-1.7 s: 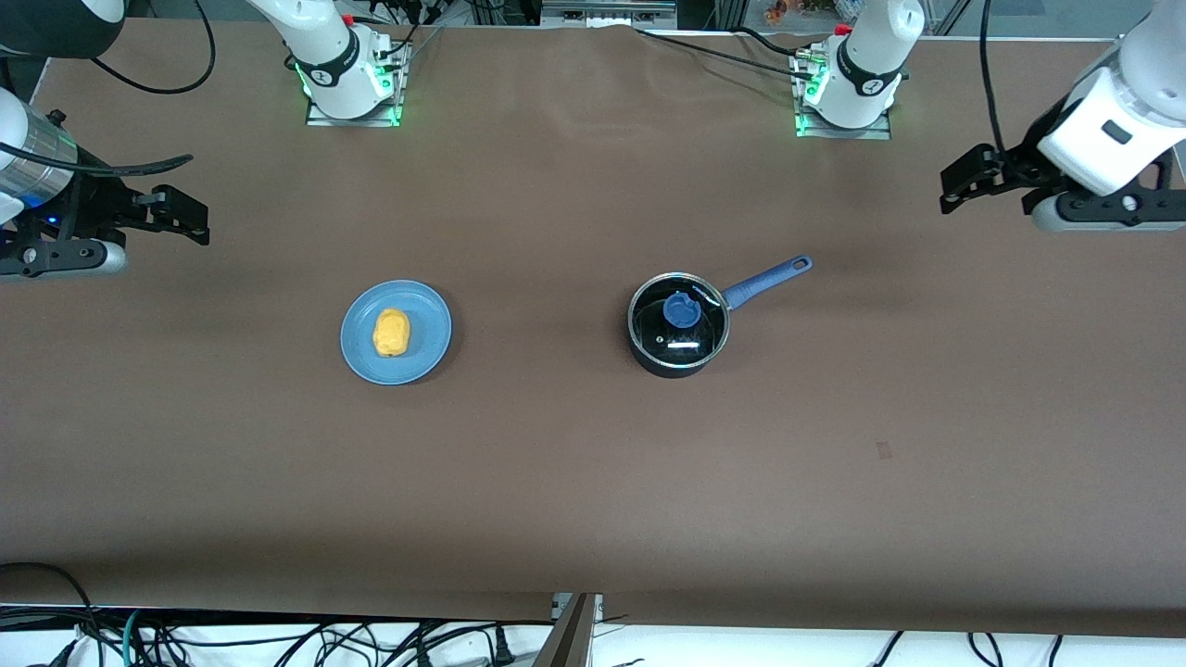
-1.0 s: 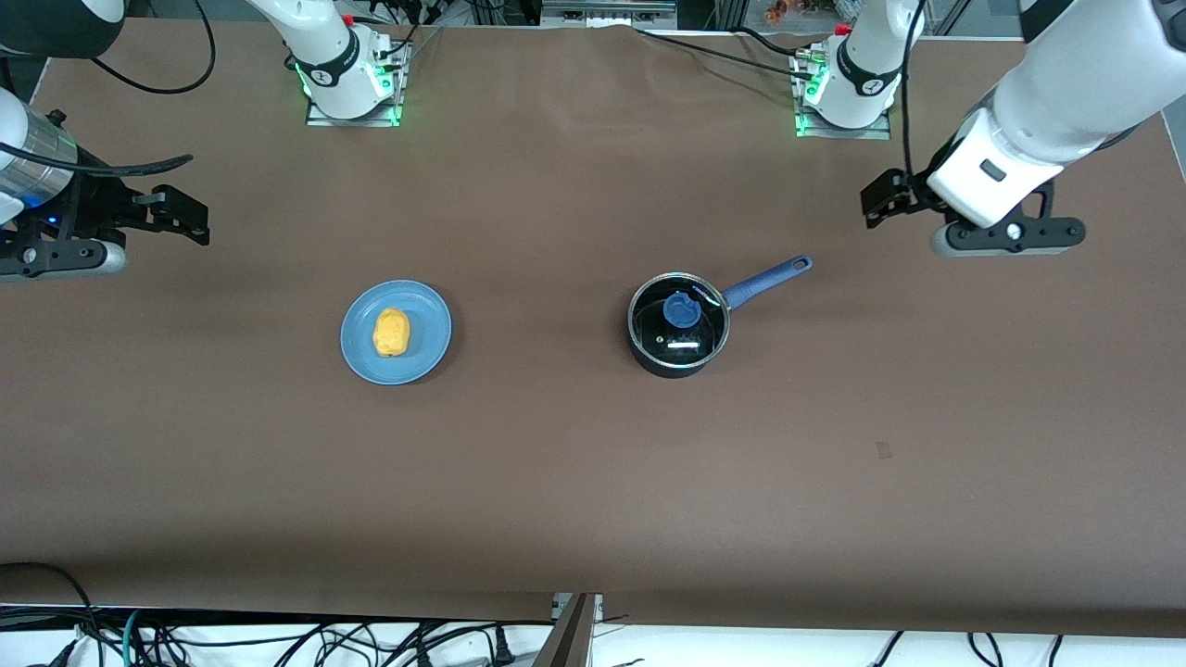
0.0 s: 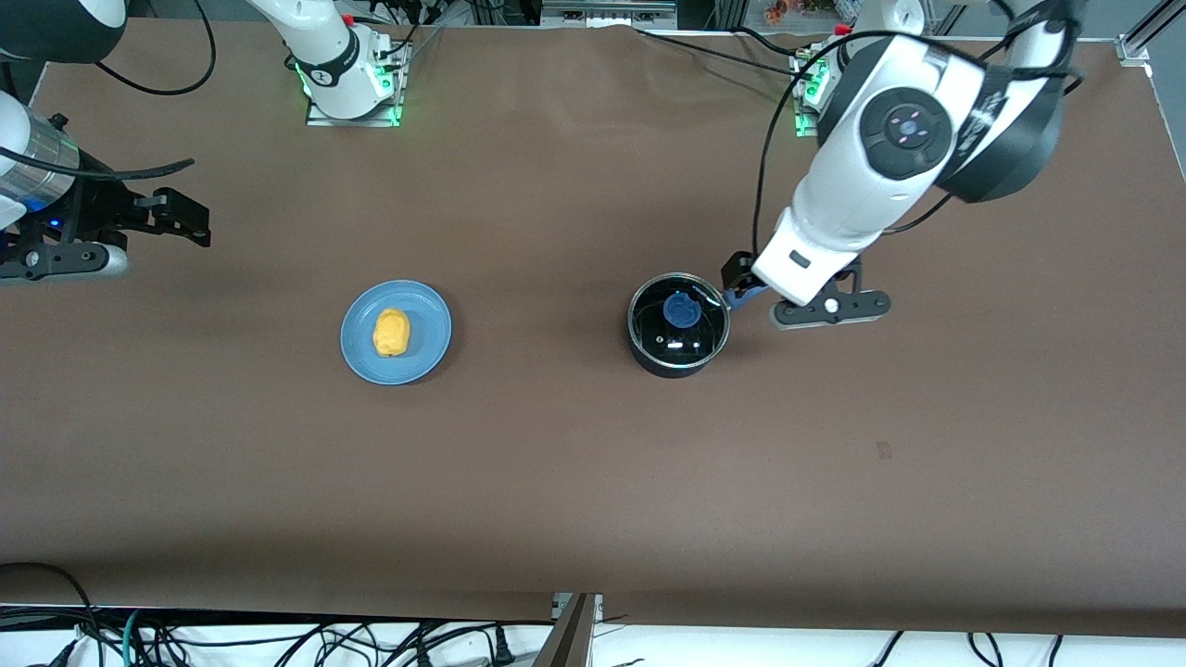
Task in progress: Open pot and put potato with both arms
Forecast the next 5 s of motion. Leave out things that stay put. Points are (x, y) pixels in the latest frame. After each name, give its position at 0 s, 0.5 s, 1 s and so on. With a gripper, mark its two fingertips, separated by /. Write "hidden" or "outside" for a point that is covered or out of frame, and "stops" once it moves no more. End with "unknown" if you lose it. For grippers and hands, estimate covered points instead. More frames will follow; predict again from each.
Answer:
robot's left gripper: (737, 292)/(800, 285) (693, 308)/(752, 302) (670, 308)/(726, 303) (666, 313)/(720, 307) (661, 314)/(714, 308) (653, 319)/(706, 314) stops
robot's right gripper: (129, 245)/(205, 240) (158, 266)/(229, 260) (206, 287)/(272, 279) (277, 322)/(335, 311) (318, 322)/(373, 317) (346, 331)/(397, 332) (374, 339)/(422, 341) (372, 337)/(420, 339) (366, 332)/(414, 332) (372, 328)/(410, 327) (376, 331)/(406, 330)

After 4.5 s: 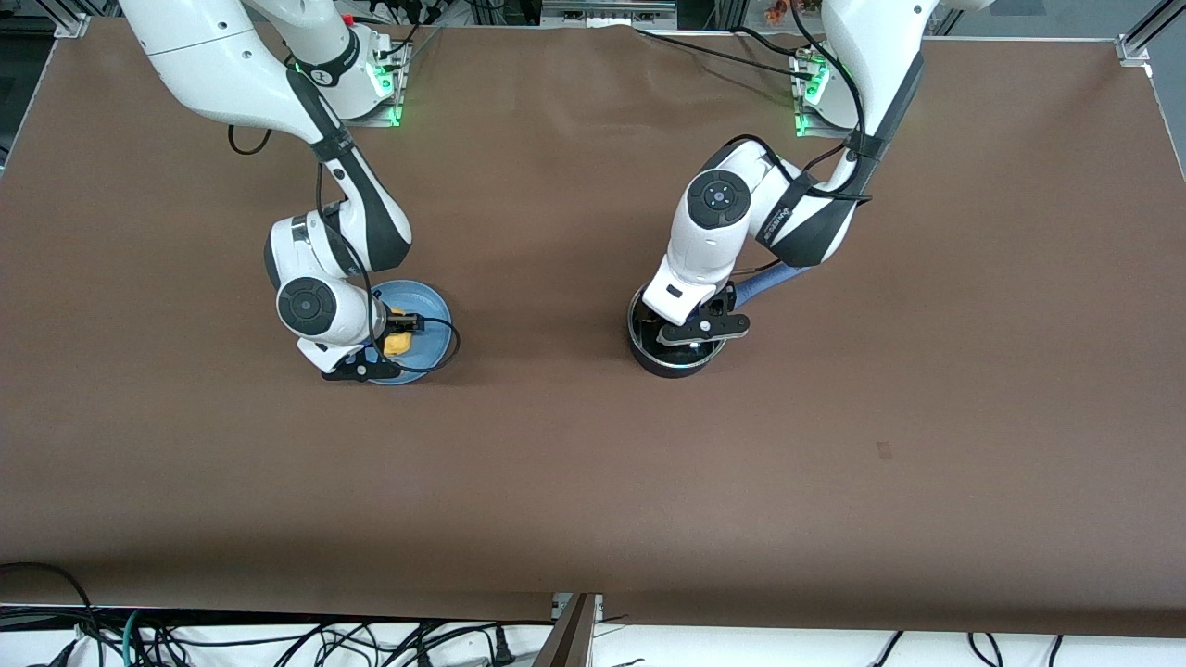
yellow potato: (395, 335) (393, 336) (390, 343) (395, 352) (404, 359) (407, 361) (430, 360) (478, 357) (545, 349) (604, 338) (633, 335)
glass lid with blue knob: (678, 319) (678, 319) (678, 319) (678, 319) (678, 319) (679, 319) (690, 321) (718, 326) (779, 331) (842, 334) (868, 336)
robot's left gripper: (653, 323)/(703, 317) (652, 321)/(699, 316) (655, 321)/(698, 316) (659, 320)/(699, 315) (661, 320)/(696, 316) (666, 320)/(695, 316) (674, 321)/(700, 318) (700, 325)/(727, 322) (765, 331)/(793, 329) (843, 334)/(873, 334) (885, 334)/(914, 336)
robot's right gripper: (371, 328)/(411, 327) (376, 331)/(406, 330) (372, 341)/(404, 340) (372, 349)/(404, 348) (388, 355)/(422, 352) (389, 355)/(422, 352) (410, 353)/(444, 354) (468, 340)/(500, 348) (541, 338)/(570, 352) (617, 321)/(642, 336) (675, 305)/(696, 321)

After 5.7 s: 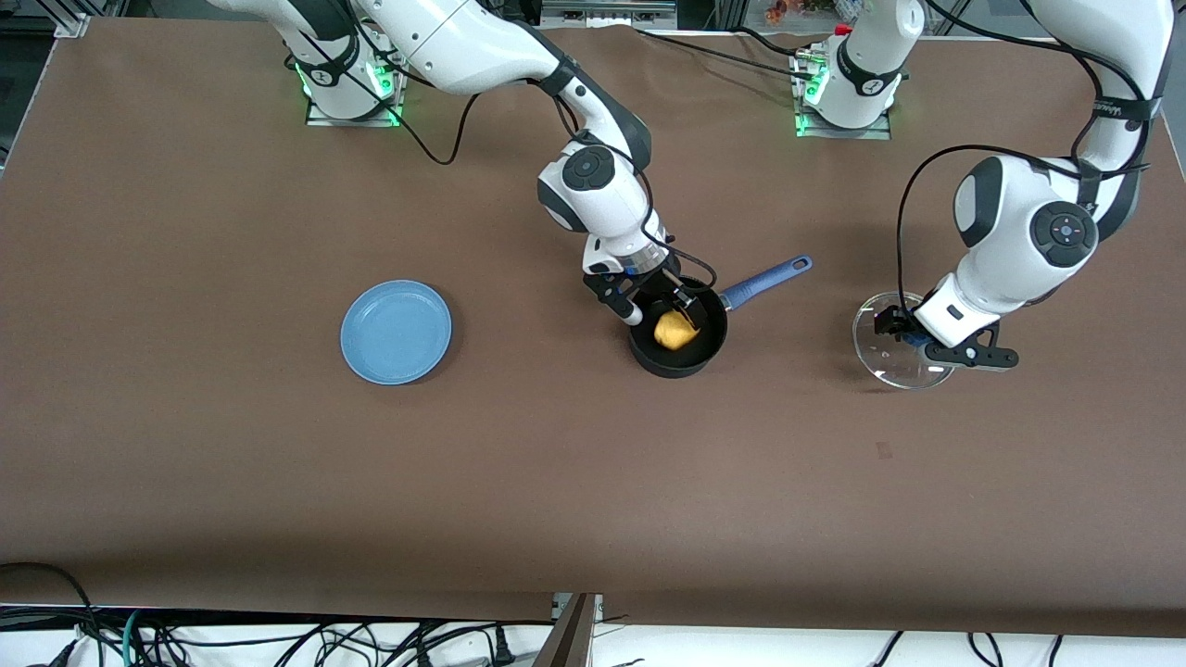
robot's left gripper: (892, 339)/(919, 342) (890, 341)/(916, 344) (882, 348)/(907, 350) (878, 347)/(912, 351) (885, 353)/(924, 357) (922, 353)/(966, 356) (951, 344)/(1000, 347) (986, 321)/(1042, 324) (1001, 301)/(1068, 300) (985, 291)/(1060, 291) (981, 269)/(1061, 271)
robot's right gripper: (673, 304)/(699, 325) (628, 292)/(670, 318) (507, 304)/(565, 313) (325, 309)/(393, 310) (215, 281)/(286, 275) (136, 262)/(213, 255) stops

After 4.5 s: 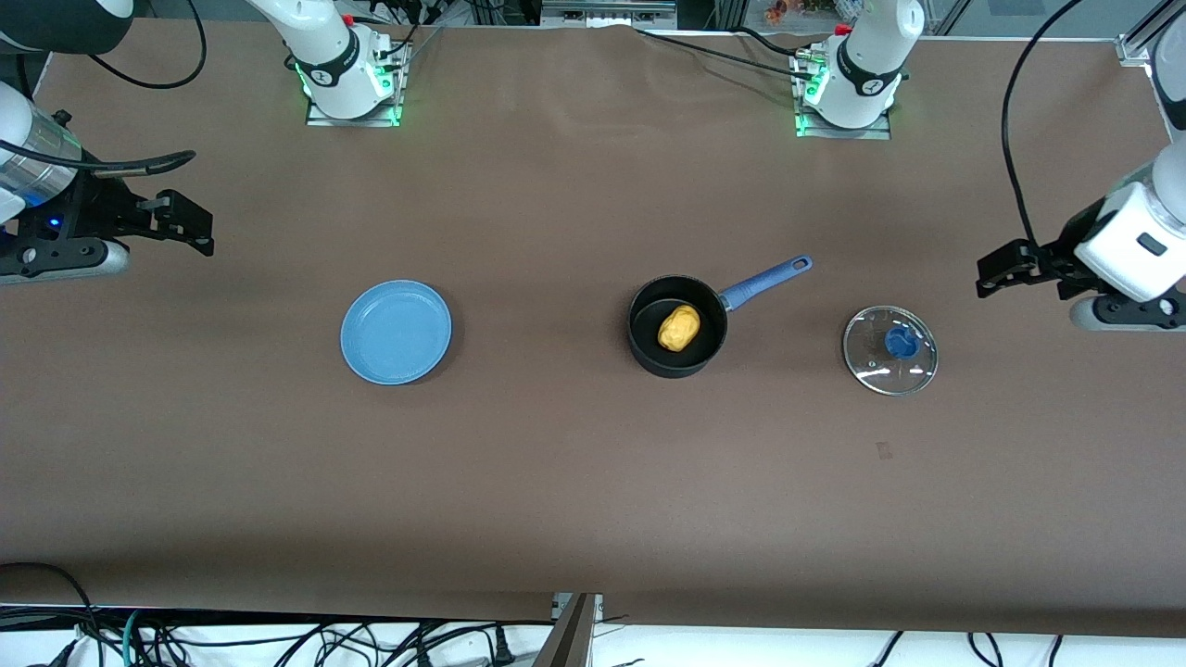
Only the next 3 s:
robot's left gripper: (981, 290)/(1056, 291) (980, 267)/(1060, 269) (978, 257)/(1052, 264) (964, 245)/(1037, 254) (963, 246)/(1037, 255) (970, 242)/(1044, 250) (974, 236)/(1050, 244)

